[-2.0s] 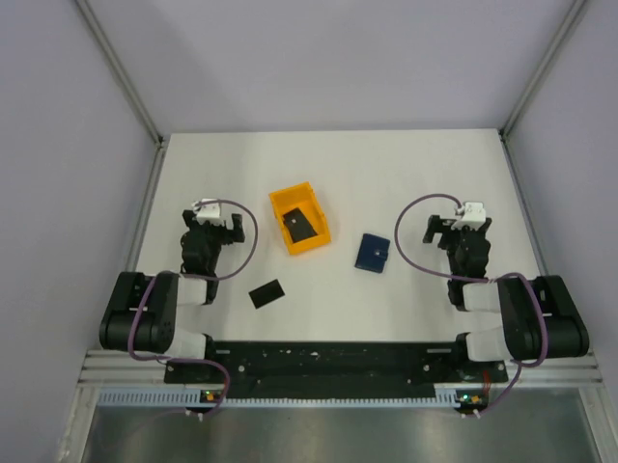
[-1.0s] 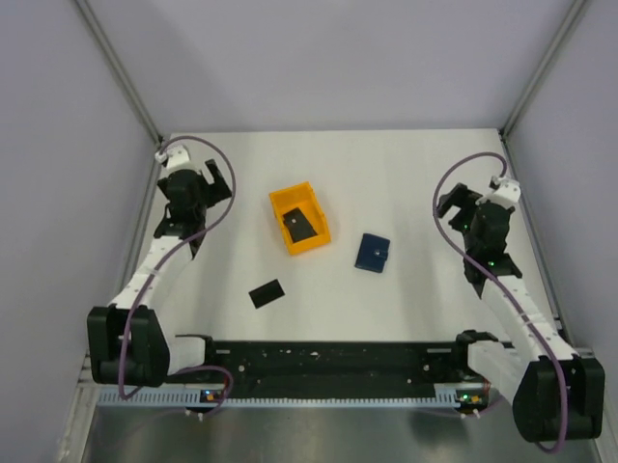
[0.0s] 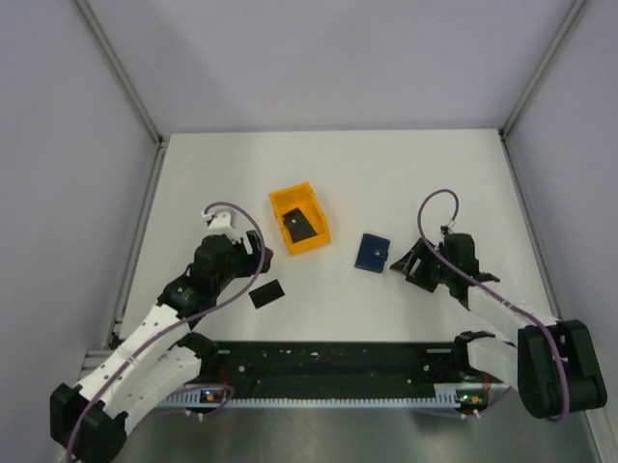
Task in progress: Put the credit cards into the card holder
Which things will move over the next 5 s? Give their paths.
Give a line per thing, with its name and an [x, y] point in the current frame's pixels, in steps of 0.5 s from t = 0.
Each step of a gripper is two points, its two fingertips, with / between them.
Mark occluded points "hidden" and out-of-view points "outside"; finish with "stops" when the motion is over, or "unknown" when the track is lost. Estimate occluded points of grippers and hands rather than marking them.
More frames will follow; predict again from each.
blue card holder: [373, 253] [373, 253] [373, 253] [373, 259] [370, 286] [367, 283] [364, 273] [361, 264] [360, 262] [360, 263] [353, 257]
robot's left gripper: [245, 255]/[271, 252] [292, 268]/[315, 272] [329, 248]/[351, 254] [331, 251]/[352, 257] [319, 272]/[339, 278] [334, 285]/[351, 290] [336, 267]/[351, 273] [337, 264]/[351, 271] [348, 265]/[356, 272] [352, 267]/[356, 271] [353, 268]/[354, 268]
robot's right gripper: [391, 268]/[405, 277] [382, 249]/[391, 257] [381, 240]/[387, 245] [385, 246]/[385, 246] [380, 268]/[380, 268] [382, 262]/[382, 262] [376, 252]/[376, 252] [374, 245]/[374, 245] stops

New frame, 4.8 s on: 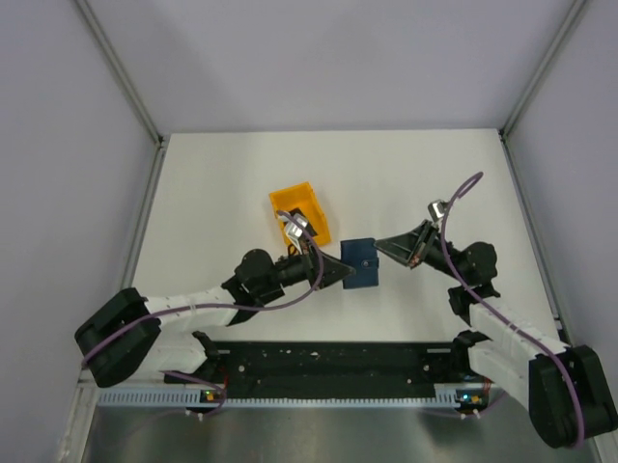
blue card holder: [359, 263] [340, 244] [340, 255] [342, 258] [343, 259] [343, 258] [355, 263] [375, 276] [385, 287] stops
robot's left gripper: [355, 268]/[355, 268] [335, 250]/[336, 250] [335, 260]/[337, 261] [338, 264]/[340, 265] [338, 263]/[340, 263] [337, 262]/[339, 262] [339, 263]/[340, 264] [372, 280]/[373, 281] [350, 261]/[375, 268] [285, 241]/[315, 244] [254, 273]/[281, 273]
robot's right gripper: [374, 243]/[374, 243] [378, 232]/[390, 234] [358, 260]/[369, 260] [347, 259]/[360, 260] [351, 255]/[358, 256] [375, 258]/[383, 259] [351, 257]/[365, 256] [404, 245]/[431, 256] [408, 246]/[440, 256] [372, 258]/[403, 261] [330, 279]/[354, 277]

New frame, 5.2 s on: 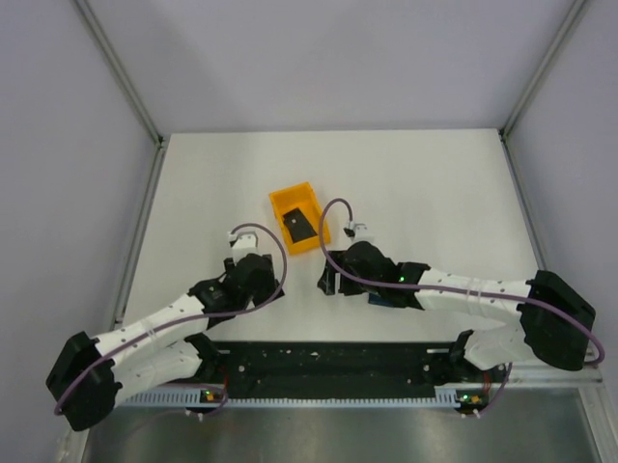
black credit card: [267, 293] [267, 294] [269, 296] [280, 300] [289, 315] [289, 321] [290, 323] [292, 324] [294, 327] [298, 331] [301, 332]
robot's left gripper: [249, 282]/[272, 279] [248, 291]/[271, 287] [251, 286]/[275, 282] [267, 288]/[286, 284] [290, 298]/[304, 297] [288, 306]/[305, 307] [260, 300]/[283, 298] [272, 307]/[293, 305] [283, 311]/[302, 310] [290, 313]/[307, 313] [294, 312]/[311, 313]
robot's right gripper: [319, 284]/[341, 282] [317, 284]/[337, 282] [318, 284]/[339, 282] [320, 283]/[341, 281] [333, 288]/[353, 287] [339, 289]/[359, 288] [339, 289]/[359, 289] [340, 291]/[361, 290] [340, 291]/[361, 291] [335, 307]/[353, 306] [325, 335]/[340, 336]

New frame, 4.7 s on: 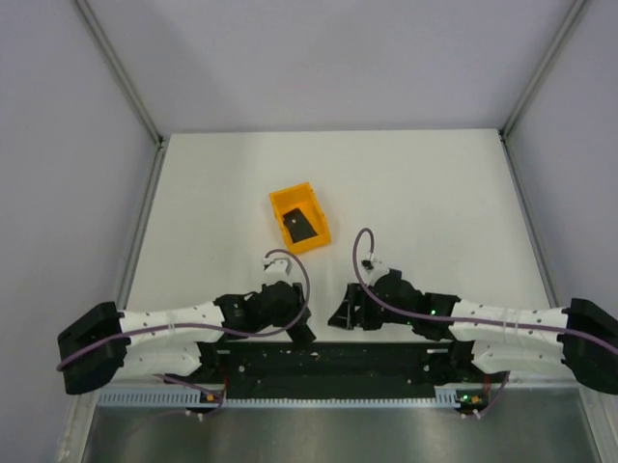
black credit card: [300, 332] [302, 332] [301, 332] [300, 332] [300, 330] [323, 294] [323, 278] [321, 282] [322, 289] [328, 299] [326, 297]
robot's left gripper: [291, 313]/[309, 313] [295, 313]/[312, 314] [296, 314]/[312, 315] [296, 314]/[313, 316] [284, 312]/[306, 314] [268, 275]/[292, 275] [289, 266]/[305, 270] [311, 271]/[315, 274] [318, 283]/[318, 283] [326, 291]/[326, 291] [324, 289]/[324, 289]
robot's right gripper: [329, 322]/[345, 322] [321, 341]/[336, 343] [312, 342]/[325, 345] [307, 342]/[313, 345] [311, 339]/[311, 339] [333, 307]/[333, 307] [335, 294]/[335, 294] [330, 296]/[330, 296] [332, 290]/[337, 283] [332, 292]/[336, 287] [330, 297]/[332, 294]

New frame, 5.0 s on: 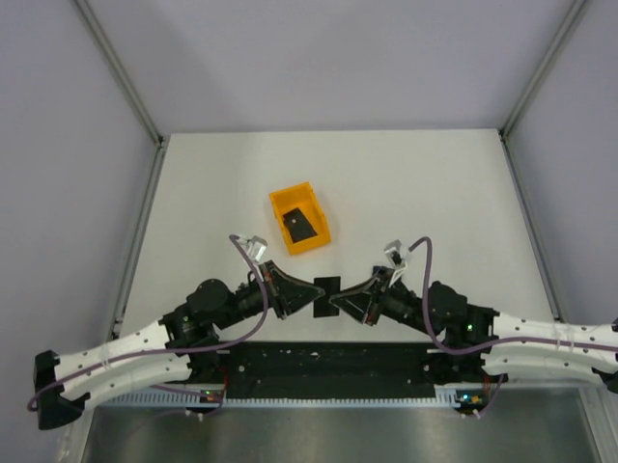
blue card holder: [385, 287] [385, 287] [385, 287] [385, 287] [385, 287] [385, 287] [384, 287] [374, 286] [368, 286] stops
black credit card: [326, 297] [360, 281] [389, 274] [391, 285] hidden [404, 287] hidden hidden [386, 284] [389, 286] [392, 289]
robot's left gripper: [324, 289]/[324, 289] [312, 279]/[327, 290] [310, 293]/[331, 300] [316, 298]/[334, 304] [315, 297]/[333, 303] [315, 298]/[332, 305] [316, 301]/[332, 307] [325, 295]/[337, 299] [338, 296]/[344, 298] stops
robot's right gripper: [330, 297]/[332, 295] [350, 281]/[350, 281] [390, 275]/[390, 275] [390, 285]/[390, 285] [400, 284]/[400, 284] [407, 283]/[407, 283] [402, 287]/[402, 287] [394, 286]/[394, 286] [386, 284]/[386, 284] [390, 285]/[390, 285] [395, 289]/[395, 289]

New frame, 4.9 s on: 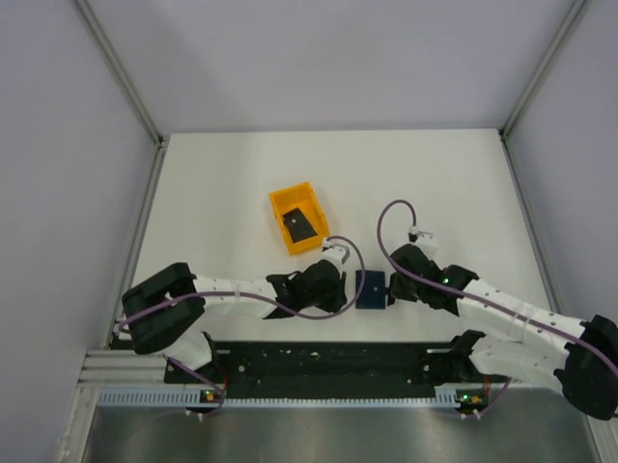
blue card holder: [371, 289] [371, 289] [365, 288] [360, 285] [349, 286] [339, 286] [334, 283] [329, 280] [326, 278] stops
black credit card: [392, 289] [390, 289] [383, 288] [373, 285] [361, 287] [351, 289] [342, 289] [334, 289] [331, 288] stops
robot's left gripper: [342, 299]/[346, 300] [344, 299]/[347, 301] [345, 301]/[348, 302] [345, 301]/[349, 302] [336, 302]/[340, 304] [321, 304]/[326, 305] [321, 304]/[323, 304] [301, 309]/[301, 309] [309, 263]/[309, 263] [321, 251]/[321, 251] [337, 250]/[337, 250]
robot's right gripper: [394, 288]/[394, 288] [391, 288]/[391, 288] [383, 288]/[383, 288] [376, 281]/[376, 281] [362, 286]/[362, 286] [349, 286]/[349, 286] [334, 290]/[334, 290] [333, 288]/[333, 288] [332, 286]/[332, 286] stops

